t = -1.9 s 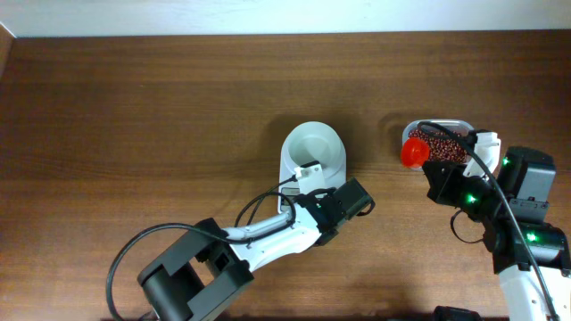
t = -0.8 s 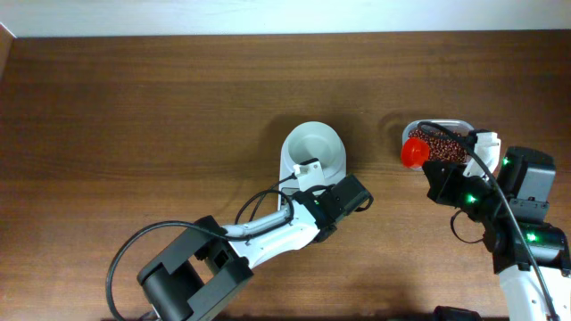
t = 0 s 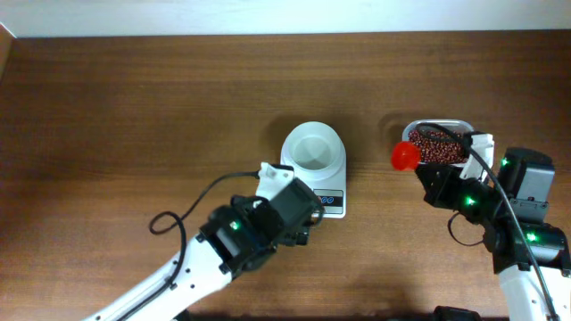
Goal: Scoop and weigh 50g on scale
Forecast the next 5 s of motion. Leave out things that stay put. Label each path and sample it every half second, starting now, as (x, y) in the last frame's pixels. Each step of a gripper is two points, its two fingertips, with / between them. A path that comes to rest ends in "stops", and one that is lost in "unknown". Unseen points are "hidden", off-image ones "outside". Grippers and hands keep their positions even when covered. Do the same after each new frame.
red scoop: (409, 159) (397, 175) (395, 182) (394, 183) (394, 183) (394, 184) (394, 184) (394, 183) (393, 175) (398, 165) (423, 149)
robot's left gripper: (251, 207)/(299, 215) (234, 175)/(280, 194) (234, 169)/(275, 200) (233, 171)/(273, 204) (224, 167)/(262, 201) (226, 171)/(263, 205) (227, 170)/(263, 203) (230, 168)/(263, 207) (234, 176)/(260, 220) (238, 176)/(263, 219) (241, 182)/(265, 225)
robot's right gripper: (417, 168)/(418, 168) (407, 187)/(407, 188) (407, 188)/(407, 188) (407, 189)/(407, 189) (407, 189)/(407, 189) (406, 190)/(407, 190) (406, 190)/(407, 190) (407, 188)/(407, 188) (406, 186)/(406, 186) (407, 173)/(407, 173) (432, 159)/(432, 159)

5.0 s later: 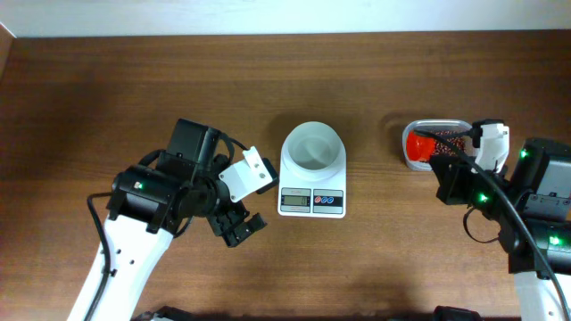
red scoop: (423, 149) (461, 147) (460, 140) (451, 146) (449, 149) (453, 148) (421, 135) (367, 135) (340, 136) (329, 136) (323, 138)
robot's right gripper: (432, 159)/(432, 159) (464, 159)/(464, 159) (465, 143)/(465, 143) (450, 152)/(450, 152) (461, 155)/(461, 155) (470, 154)/(470, 154) (451, 139)/(451, 139) (383, 141)/(383, 141) (349, 136)/(349, 136) (343, 139)/(343, 139) (341, 139)/(341, 139)

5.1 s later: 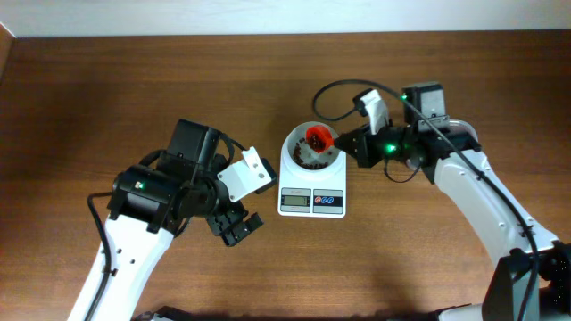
red scoop: (322, 138) (326, 139) (327, 141) (323, 141) (337, 137) (396, 141) (444, 145) (451, 144) (458, 143) (441, 137) (380, 139)
robot's right gripper: (336, 142)/(337, 141) (337, 141)/(337, 141) (338, 143)/(338, 143) (332, 146)/(332, 146) (332, 144)/(333, 144) (458, 130)/(458, 130) (434, 154)/(435, 154) (446, 158)/(446, 158) (471, 153)/(471, 153) (472, 148)/(472, 148) (387, 148)/(387, 148)

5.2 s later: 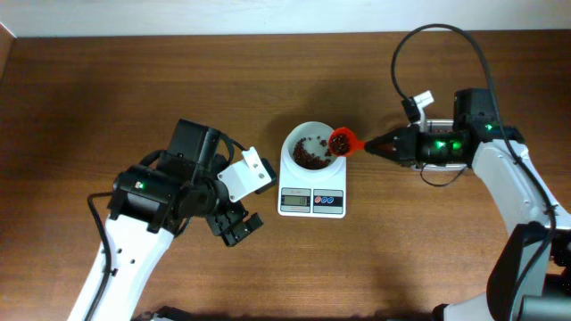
red scoop: (347, 143) (339, 140) (331, 138) (325, 136) (325, 134) (328, 131) (326, 131) (323, 131) (319, 136) (329, 136) (323, 138)
robot's right gripper: (367, 146)/(367, 146) (348, 140)/(348, 140) (346, 139)/(346, 139) (341, 140)/(341, 140) (341, 138)/(341, 138) (343, 135)/(343, 135) (344, 137)/(345, 137) (340, 135)/(340, 135) (332, 139)/(332, 139) (341, 141)/(341, 141) (333, 142)/(333, 142)

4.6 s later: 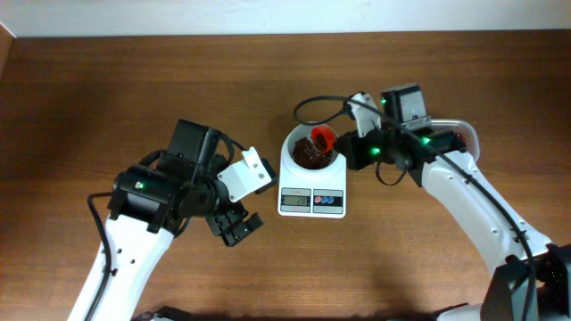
red scoop: (326, 139) (322, 137) (324, 135) (331, 125) (361, 122) (456, 140) (445, 142) (443, 147) (449, 148) (459, 141) (423, 132)
robot's right gripper: (336, 144)/(336, 144) (331, 144)/(331, 144) (331, 144)/(331, 144) (330, 142)/(331, 142) (385, 120)/(385, 120) (462, 148)/(462, 148) (446, 151)/(446, 151) (443, 153)/(443, 153) (454, 151)/(455, 151) (475, 149)/(475, 149) (453, 134)/(453, 134)

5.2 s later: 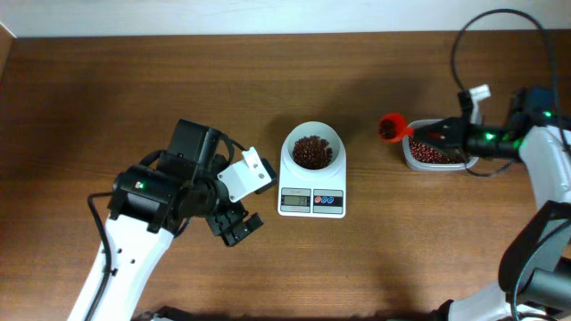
red scoop: (396, 128) (348, 128) (324, 133) (326, 128) (323, 131) (320, 133) (321, 136) (319, 135) (327, 128) (362, 111) (414, 107)
robot's right gripper: (415, 133)/(415, 133) (362, 133)/(362, 133) (339, 134)/(339, 134) (338, 132)/(338, 132) (334, 136)/(334, 135) (330, 137)/(330, 136) (331, 139)/(331, 139) (330, 138)/(330, 138) (340, 131)/(340, 131) (367, 117)/(367, 117) (431, 109)/(431, 109)

